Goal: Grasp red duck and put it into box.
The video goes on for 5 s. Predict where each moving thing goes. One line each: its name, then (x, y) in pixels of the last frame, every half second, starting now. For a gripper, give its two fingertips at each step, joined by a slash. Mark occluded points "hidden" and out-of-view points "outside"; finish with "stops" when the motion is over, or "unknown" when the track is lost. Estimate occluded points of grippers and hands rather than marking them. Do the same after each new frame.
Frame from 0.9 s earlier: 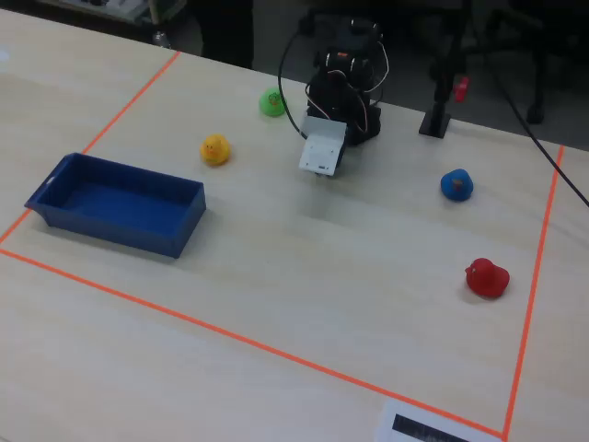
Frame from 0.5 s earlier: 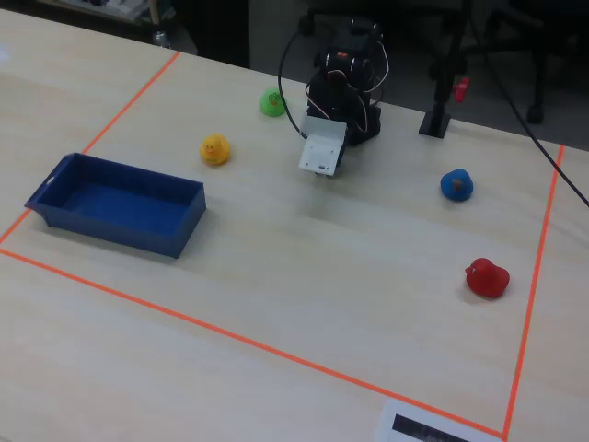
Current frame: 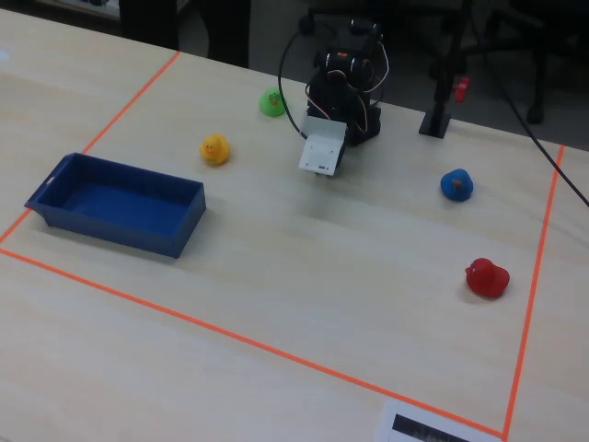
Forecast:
black robot gripper: (316, 175)/(319, 176) (316, 175)/(319, 176) (316, 175)/(319, 176) (318, 177)/(323, 178) (323, 182)/(331, 183) (400, 181)/(421, 176) (499, 183)/(527, 161) (491, 243)/(524, 222) (476, 276)/(518, 250) (466, 289)/(512, 263) (460, 286)/(495, 268)

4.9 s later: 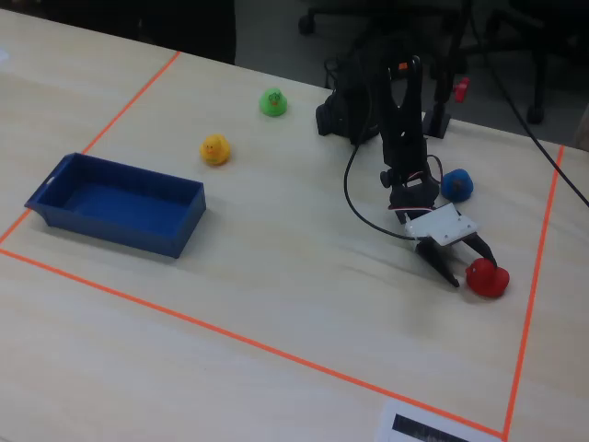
red rubber duck: (487, 278) (484, 282) (373, 234) (262, 187) (206, 188) (165, 201) (132, 212) stops
black robot gripper: (458, 286)/(496, 268) (467, 283)/(490, 270) (360, 229)/(379, 226) (252, 175)/(268, 182) (199, 176)/(212, 186) (159, 192)/(170, 202) (140, 198)/(149, 207) (204, 163)/(212, 169) (256, 149)/(262, 151) (289, 163)/(294, 165) (316, 175)/(319, 176)

